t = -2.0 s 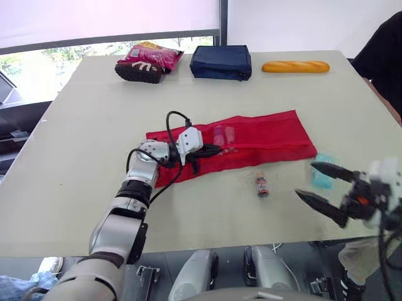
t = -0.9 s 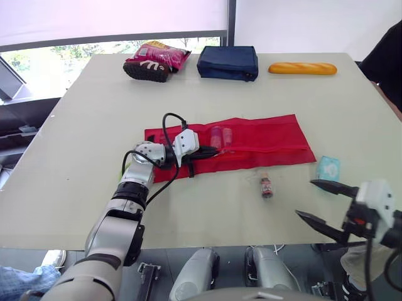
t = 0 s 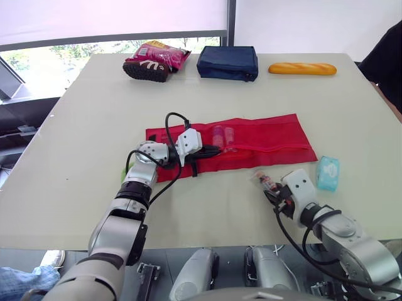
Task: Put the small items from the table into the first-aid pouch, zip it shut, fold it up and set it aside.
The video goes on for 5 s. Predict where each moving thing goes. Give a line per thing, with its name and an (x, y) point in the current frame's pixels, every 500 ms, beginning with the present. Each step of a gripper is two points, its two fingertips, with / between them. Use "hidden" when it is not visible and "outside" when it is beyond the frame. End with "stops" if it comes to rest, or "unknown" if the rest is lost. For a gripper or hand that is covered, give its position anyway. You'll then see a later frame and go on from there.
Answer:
red first-aid pouch: (232, 145) (234, 145) (237, 149) (240, 153) (243, 156) (241, 158) (229, 159) (208, 157) (205, 154) (209, 153) (210, 153)
small wrapped medicine bottle: (266, 182) (258, 169) (253, 152) (249, 142) (250, 143) (248, 145) (237, 149) (218, 149) (216, 145) (219, 145) (219, 145)
light blue tissue pack: (328, 174) (328, 174) (328, 173) (327, 173) (325, 172) (324, 172) (321, 172) (315, 178) (318, 180) (321, 181) (322, 182)
green plush ring zipper pull: (133, 175) (137, 175) hidden hidden hidden (158, 211) hidden hidden (112, 171) hidden hidden
left gripper: (222, 149)/(222, 151) (225, 149)/(225, 152) (231, 152)/(232, 156) (237, 156)/(238, 159) (239, 157)/(240, 161) (235, 160)/(236, 164) (220, 164)/(221, 169) (197, 161)/(196, 168) (196, 149)/(191, 172) (220, 135)/(215, 163) (238, 144)/(236, 162)
right gripper: (263, 190)/(271, 182) (257, 179)/(266, 170) (252, 162)/(259, 154) (248, 150)/(253, 144) (245, 155)/(253, 146) (248, 166)/(262, 151) (271, 177)/(292, 154) (326, 187)/(348, 162) (349, 199)/(373, 172) (354, 205)/(381, 177) (353, 206)/(380, 179)

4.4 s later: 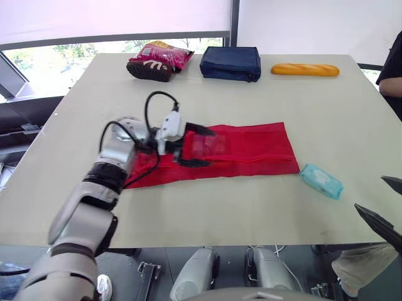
red first-aid pouch: (209, 153) (210, 153) (210, 153) (210, 154) (206, 155) (205, 156) (206, 156) (225, 163) (228, 166) (230, 169) (231, 170)
small wrapped medicine bottle: (219, 145) (219, 145) (219, 144) (218, 144) (214, 145) (213, 145) (214, 145) (232, 152) (234, 155) (236, 157) (238, 158)
light blue tissue pack: (321, 181) (322, 182) (322, 182) (323, 182) (323, 182) (324, 184) (332, 190) (294, 189) (292, 177) (291, 167) (293, 167)
green plush ring zipper pull: hidden hidden hidden (109, 177) (103, 175) (102, 173) (103, 172) (120, 171) (123, 174) (126, 178) (127, 179)
left gripper: (216, 133)/(211, 164) (234, 142)/(232, 162) (253, 151)/(253, 160) (262, 153)/(262, 156) (258, 157)/(259, 160) (258, 160)/(259, 163) (259, 159)/(260, 162) (281, 169)/(284, 172) (286, 173)/(288, 176) (290, 176)/(291, 180) (289, 174)/(291, 179)
right gripper: (354, 204)/(381, 177) (353, 206)/(380, 178) (352, 208)/(379, 180) (351, 209)/(378, 182) (344, 208)/(369, 185) (327, 198)/(342, 179) (328, 195)/(338, 187) (289, 193)/(300, 186) (290, 183)/(297, 176) (292, 177)/(297, 169) (300, 182)/(305, 177)

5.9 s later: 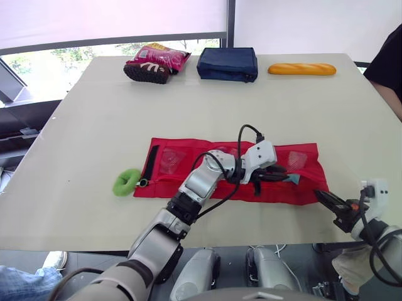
red first-aid pouch: (232, 171) (261, 171) (317, 177) (317, 177) (316, 177) (320, 179) (321, 180) (323, 181) (323, 180) (323, 179) (320, 178)
small wrapped medicine bottle: (240, 159) (269, 161) (329, 169) (329, 169) (327, 168) (332, 170) (334, 171) (336, 172) (336, 172) (335, 171) (333, 170)
light blue tissue pack: (295, 167) (320, 159) (379, 166) (380, 167) (379, 166) (384, 169) (386, 170) (388, 172) (386, 171) (385, 171) (383, 169)
green plush ring zipper pull: (127, 182) (154, 191) (215, 198) (215, 198) (215, 198) (218, 199) stops
left gripper: (287, 170)/(290, 177) (241, 148)/(241, 180) (211, 140)/(214, 170) (201, 147)/(201, 180) (192, 154)/(194, 182) (200, 148)/(210, 167) (215, 153)/(221, 166) (229, 157)/(232, 164) (237, 158)/(238, 162) stops
right gripper: (314, 191)/(320, 191) (346, 186)/(351, 184) outside outside (349, 191)/(369, 165) (321, 194)/(335, 159) (314, 193)/(329, 159) (306, 192)/(322, 158) (275, 196)/(292, 163) (226, 216)/(234, 181) (216, 220)/(220, 195)

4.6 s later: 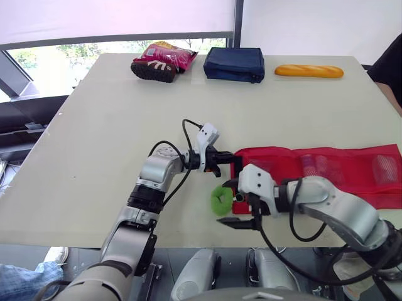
red first-aid pouch: (323, 179) (320, 178) (319, 177) (318, 176) (320, 175) (318, 174) (316, 174) (315, 174) (313, 173) (308, 172) (303, 171)
small wrapped medicine bottle: (335, 171) (332, 170) (331, 169) (328, 168) (326, 168) (325, 167) (324, 167) (323, 166) (322, 166) (317, 165) (312, 164)
light blue tissue pack: (385, 171) (382, 168) (381, 167) (378, 167) (376, 165) (374, 164) (374, 164) (373, 164) (372, 163) (367, 162) (363, 161)
green plush ring zipper pull: (222, 200) (219, 201) (219, 194) (260, 174) (286, 175) (283, 170) (280, 169) (277, 167) (280, 167) (306, 168) (331, 170)
left gripper: (237, 157)/(239, 160) (234, 157)/(236, 160) (234, 156)/(236, 159) (230, 156)/(231, 159) (229, 158)/(231, 161) (228, 159)/(230, 163) (232, 163)/(235, 168) (236, 167)/(241, 173) (237, 170)/(243, 177) (229, 170)/(233, 174) (220, 169)/(222, 172)
right gripper: (217, 220)/(222, 185) (216, 219)/(220, 198) (217, 204)/(219, 198) (257, 182)/(261, 177) (286, 181)/(291, 178) (283, 176)/(288, 173) (279, 174)/(285, 171) (275, 173)/(282, 169) (278, 172)/(284, 168) (304, 173)/(310, 171) (331, 175)/(336, 173)

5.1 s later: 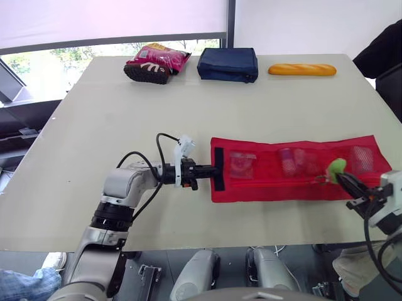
red first-aid pouch: (301, 171) (289, 170) (277, 169) (254, 168) (242, 166) (242, 166) (241, 166) (240, 167) (241, 164) (243, 162) (240, 161)
small wrapped medicine bottle: (312, 164) (299, 164) (286, 164) (263, 162) (252, 161) (251, 160) (251, 160) (249, 161) (257, 158) (264, 155) (267, 154)
light blue tissue pack: (362, 161) (351, 162) (340, 163) (318, 161) (306, 160) (306, 160) (305, 160) (304, 161) (300, 154) (296, 148) (294, 144)
green plush ring zipper pull: (336, 171) (363, 175) (390, 179) (374, 184) (362, 187) (360, 186) (359, 186) (355, 185) (336, 168) (318, 152) (294, 145)
left gripper: (219, 169)/(220, 171) (205, 167)/(207, 169) (192, 165)/(194, 168) (170, 165)/(172, 168) (160, 164)/(162, 166) (169, 154)/(169, 166) (185, 139)/(182, 168) (234, 157)/(219, 199) (228, 147)/(217, 188) (223, 137)/(215, 178) (218, 130)/(213, 170)
right gripper: (336, 176)/(342, 173) (365, 179)/(369, 176) (393, 182)/(396, 178) (361, 186)/(377, 184) (328, 192)/(351, 190) (319, 191)/(342, 190) (315, 189)/(339, 187) (323, 188)/(335, 186) (313, 175)/(323, 172) (304, 162)/(311, 159) (285, 164)/(293, 156)

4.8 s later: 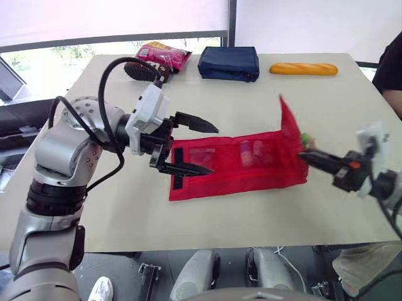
red first-aid pouch: (244, 161) (236, 162) (229, 162) (230, 162) (230, 162) (229, 162) (230, 162) (232, 162) (234, 163) (236, 164) (229, 164)
green plush ring zipper pull: (307, 142) (275, 151) (249, 158) (248, 159) (239, 172) (227, 188) (223, 194) (225, 194) (226, 194) (230, 195) (229, 196)
left gripper: (219, 132)/(214, 171) (215, 128)/(212, 167) (211, 126)/(209, 164) (204, 129)/(203, 167) (200, 133)/(200, 169) (197, 136)/(197, 172) (190, 149)/(188, 176) (180, 169)/(176, 181) (180, 169)/(175, 180) (185, 174)/(182, 180) (173, 174)/(171, 180)
right gripper: (298, 154)/(304, 151) (267, 178)/(276, 163) (244, 190)/(253, 168) (252, 150)/(255, 144) (265, 149)/(271, 140) (279, 157)/(292, 143) (277, 161)/(290, 137) (264, 161)/(273, 126) (258, 160)/(266, 124) (257, 162)/(266, 126) (257, 163)/(266, 127)

